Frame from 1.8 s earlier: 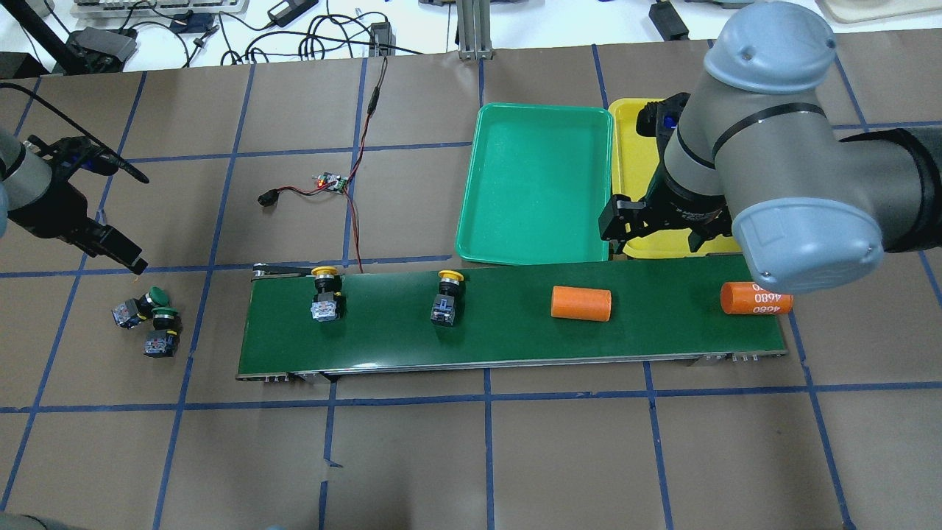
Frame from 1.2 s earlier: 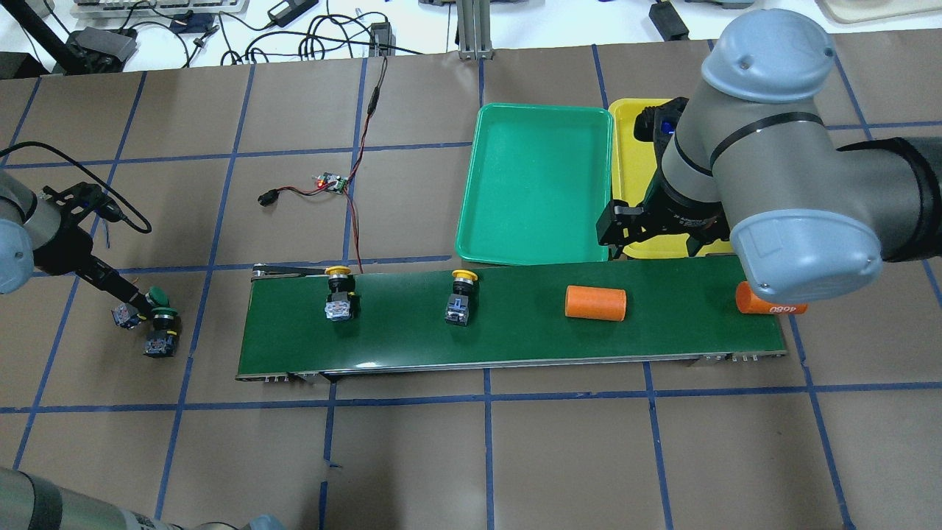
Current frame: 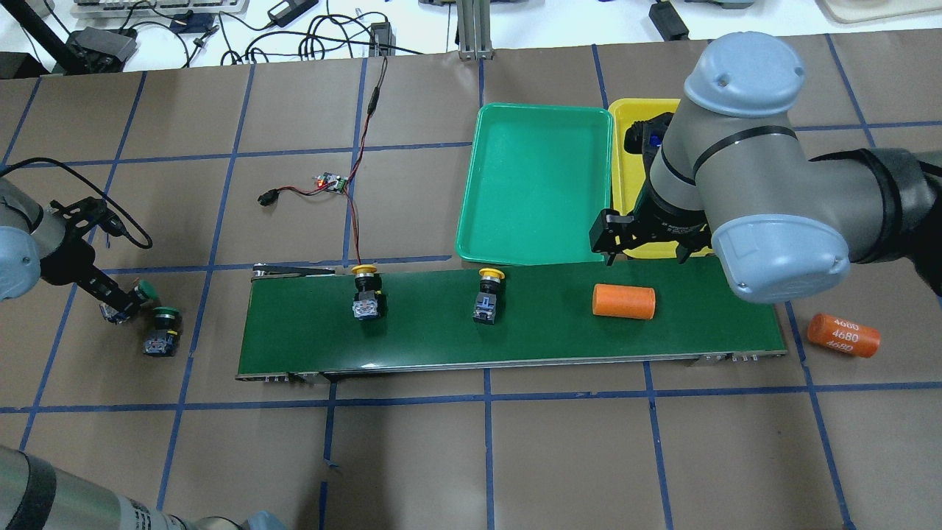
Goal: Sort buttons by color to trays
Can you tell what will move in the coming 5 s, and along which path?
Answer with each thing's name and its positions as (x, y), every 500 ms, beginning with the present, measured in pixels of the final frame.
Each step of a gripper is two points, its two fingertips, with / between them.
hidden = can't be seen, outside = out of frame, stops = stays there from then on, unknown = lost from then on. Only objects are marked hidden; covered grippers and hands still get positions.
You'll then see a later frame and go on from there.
yellow push button: (487, 296) (497, 295) (509, 294) (522, 293) (534, 293) (543, 293) (556, 292) (568, 292) (579, 292) (587, 291) (596, 283)
yellow push button: (368, 293) (376, 293) (388, 292) (400, 291) (412, 290) (420, 290) (433, 290) (445, 289) (456, 289) (466, 288) (477, 287)
green push button: (128, 303) (116, 279) (164, 286) (219, 295) (265, 303) (275, 305) (293, 308) (305, 308) (317, 307) (326, 306) (337, 306)
green push button: (162, 333) (162, 333) (162, 333) (162, 333) (162, 333) (162, 333) (162, 333) (162, 333) (162, 333) (162, 330) (167, 313)
plain orange cylinder: (624, 302) (633, 300) (646, 300) (659, 299) (671, 299) (679, 298) (690, 297) hidden hidden hidden hidden
robot's left gripper: (120, 299)/(136, 311) (110, 273)/(133, 281) (168, 259)/(196, 261) (234, 292)/(264, 292) (255, 310)/(284, 305) (238, 301)/(292, 290) (160, 259)/(218, 254) (128, 292)/(180, 293) (135, 316)/(181, 319) (151, 329)/(181, 331) (155, 307)/(176, 309)
robot's right gripper: (610, 257)/(676, 256) (604, 255)/(668, 255) (592, 253)/(655, 254) (592, 257)/(655, 258) (603, 272)/(665, 270) (602, 269)/(663, 268) (598, 268)/(658, 268) (571, 281)/(631, 282) (561, 290)/(620, 291) (570, 298)/(610, 297) (582, 293)/(603, 292)

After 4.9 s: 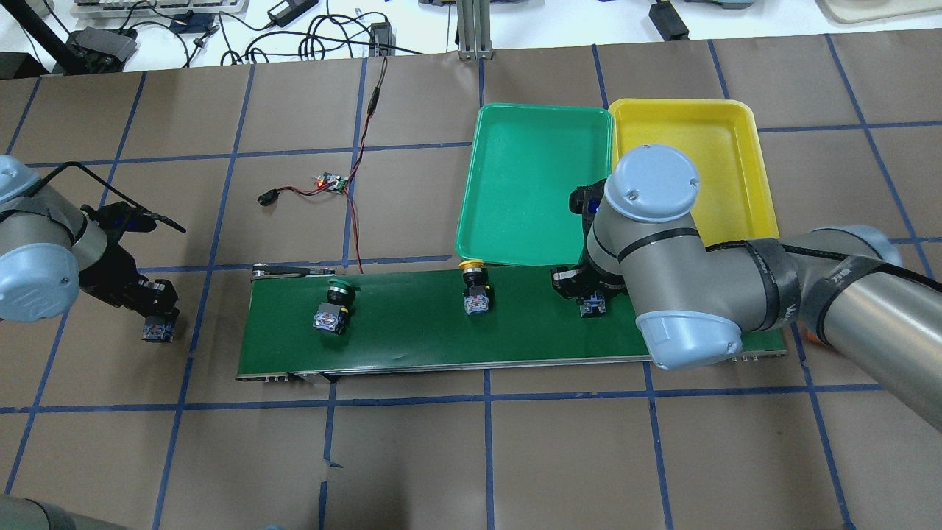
yellow push button: (590, 290) (633, 233) (705, 209) (746, 212) (745, 223) (745, 230) hidden hidden (745, 230) (745, 230) hidden
yellow push button: (475, 287) (485, 287) (496, 286) (508, 285) (518, 285) (528, 284) (538, 284) (547, 284) (556, 284) (569, 269) (613, 212)
green push button: (336, 306) (345, 305) (356, 305) (366, 304) (377, 304) (388, 303) (397, 303) (406, 303) (416, 302) (426, 302) (433, 301)
green push button: (160, 319) (208, 272) (265, 279) (302, 299) (316, 301) (328, 303) (338, 303) (347, 303) (356, 302) (366, 302) (373, 302)
plain orange cylinder: hidden (754, 294) (762, 294) (777, 306) (792, 330) (802, 346) stops
robot's left gripper: (156, 313)/(176, 315) (191, 254)/(214, 255) (276, 280)/(299, 280) (294, 298)/(322, 297) (255, 244)/(313, 239) (184, 197)/(247, 199) (168, 198)/(233, 203) (208, 199)/(272, 206) (232, 202)/(297, 205) stops
robot's right gripper: (581, 296)/(602, 295) (615, 235)/(637, 235) (715, 201)/(736, 200) (742, 213)/(765, 210) (734, 206)/(780, 200) (702, 193)/(755, 188) (622, 216)/(677, 212) (547, 273)/(600, 268) (539, 293)/(586, 287) (561, 276)/(586, 272) (622, 199)/(649, 196)

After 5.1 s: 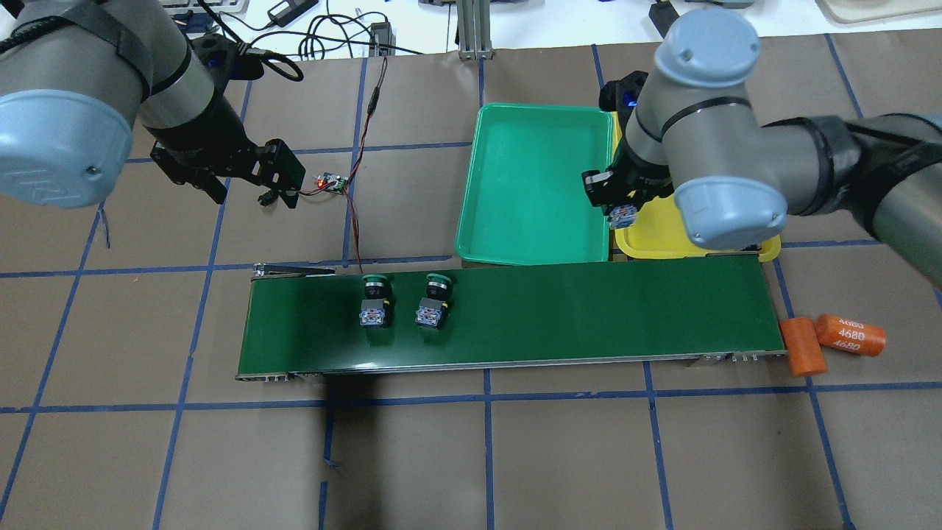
yellow push button: (620, 203) (723, 196) (712, 222) (712, 222) (712, 222) (712, 222) hidden hidden hidden hidden hidden
green push button: (434, 300) (448, 300) (458, 300) (468, 299) (480, 299) (492, 299) (500, 297) (511, 286) (522, 275) (532, 264) (551, 235)
green push button: (374, 302) (389, 300) (400, 300) (408, 299) (421, 299) (432, 299) (440, 297) (452, 297) (464, 296) (476, 296) (489, 295)
robot's right gripper: (640, 191)/(666, 188) (720, 198)/(744, 194) (716, 200)/(752, 195) (708, 189)/(753, 183) (675, 179)/(724, 175) (598, 197)/(650, 196) (518, 242)/(569, 247) (501, 287)/(547, 293) (508, 300)/(544, 305) (521, 270)/(546, 273) (552, 186)/(579, 187)

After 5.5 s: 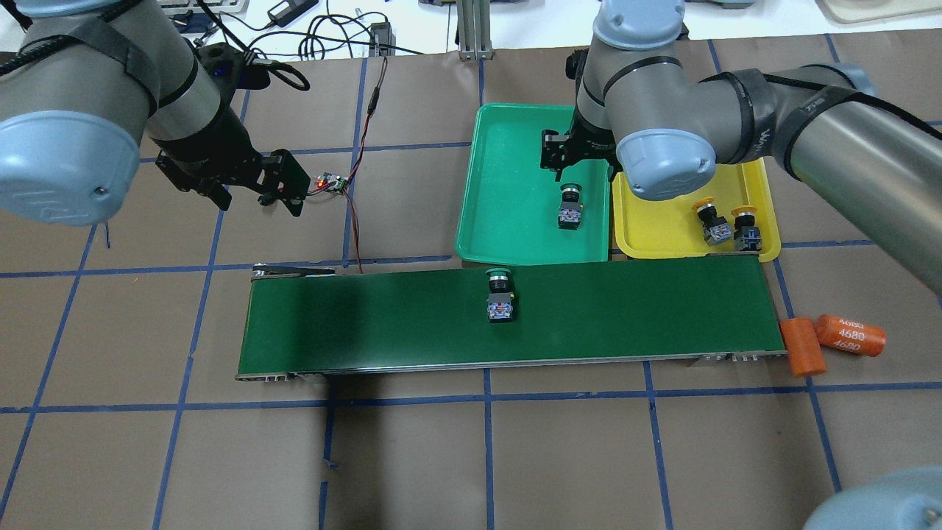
green push button: (500, 294) (511, 294) (522, 293) (531, 292) (533, 286) (543, 224) (535, 184) (505, 192) (493, 196) stops
robot's right gripper: (561, 173)/(609, 174) (557, 176)/(610, 177) (512, 233)/(566, 235) (513, 296)/(562, 298) (523, 283)/(548, 284) (529, 230)/(554, 231) (548, 135)/(573, 137) (544, 127)/(584, 128) (547, 129)/(593, 130) (569, 121)/(625, 121) (604, 153)/(666, 150)

